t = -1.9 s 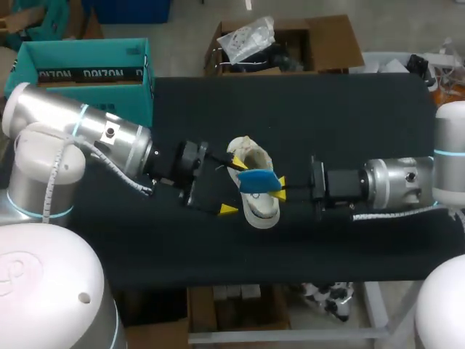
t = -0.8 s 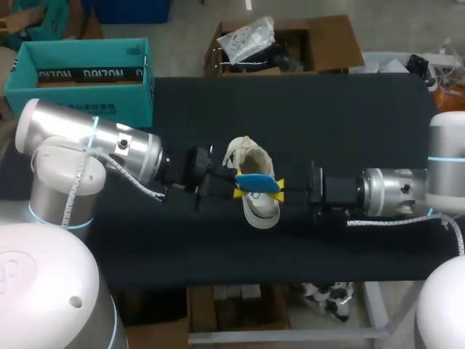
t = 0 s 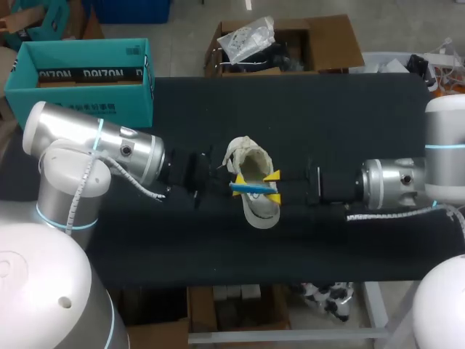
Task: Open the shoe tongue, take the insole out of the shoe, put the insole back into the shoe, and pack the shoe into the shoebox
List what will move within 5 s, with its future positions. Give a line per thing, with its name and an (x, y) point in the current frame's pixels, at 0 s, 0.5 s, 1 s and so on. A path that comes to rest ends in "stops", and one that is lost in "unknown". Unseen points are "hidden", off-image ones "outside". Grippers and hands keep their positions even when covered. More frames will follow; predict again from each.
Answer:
robot's left gripper: (242, 186) (244, 184) (246, 180) (248, 173) (246, 174) (246, 176) (247, 180) stops

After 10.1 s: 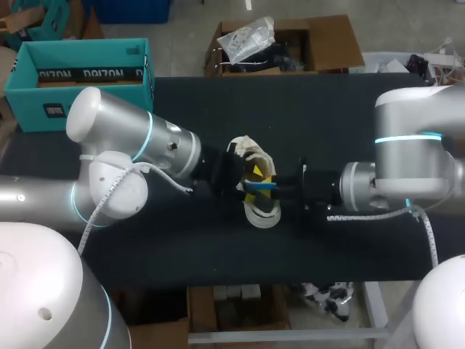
robot's left gripper: (254, 183) (245, 183) (244, 185) (245, 184) (251, 183) (252, 187) (252, 188) (255, 187) (256, 188) (258, 180) (258, 181)

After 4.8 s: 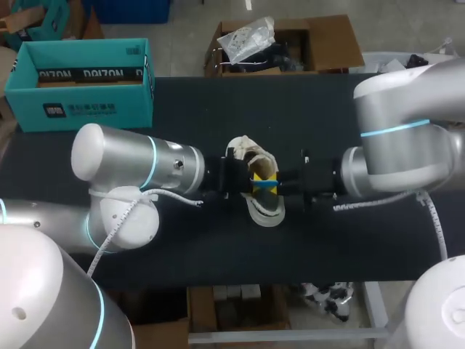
robot's left gripper: (257, 182) (258, 181) (250, 182) (256, 184) (256, 185) (256, 185) (245, 175) (228, 171) (214, 169) (195, 166) (192, 170)
robot's right gripper: (272, 187) (273, 187) (274, 189) (274, 189) (275, 190) (275, 188) (278, 200) (276, 204) (271, 191) (265, 198) (263, 204)

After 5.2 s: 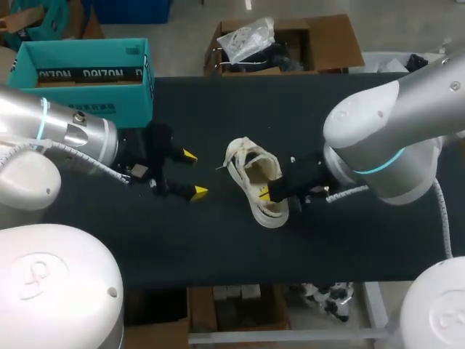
white canvas shoe: (259, 182) (259, 182) (259, 182) (259, 182) (259, 182) (259, 182) (258, 182) (246, 180) (231, 176) (216, 172) (157, 111)
blue and white insole: (262, 187) (262, 187) (262, 187) (262, 187) (262, 187) (262, 187) (261, 187) (247, 185) (230, 182) (214, 180) (155, 118)
robot's left gripper: (194, 173) (196, 176) (201, 186) (210, 185) (220, 186) (235, 178) (235, 182) (236, 177) (225, 172) (204, 160) (157, 97)
robot's right gripper: (266, 198) (287, 182) (318, 173) (327, 163) (345, 151) (359, 151) (361, 153) (366, 153) (381, 156) (383, 137) (381, 134)

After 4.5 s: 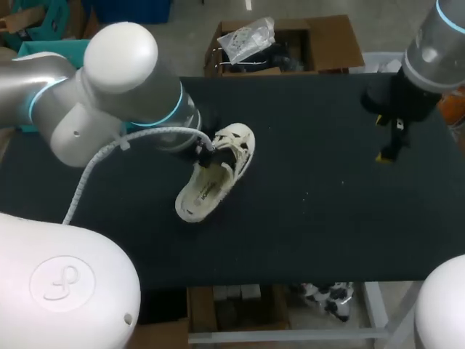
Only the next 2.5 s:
white canvas shoe: (216, 172) (157, 111) (98, 49) (93, 58) (87, 66) (82, 74)
blue and white insole: (214, 180) (155, 118) (96, 56) (91, 64) (86, 72) (81, 81)
robot's left gripper: (204, 160) (157, 97) (76, 25) (33, 17) (40, 35) (67, 59)

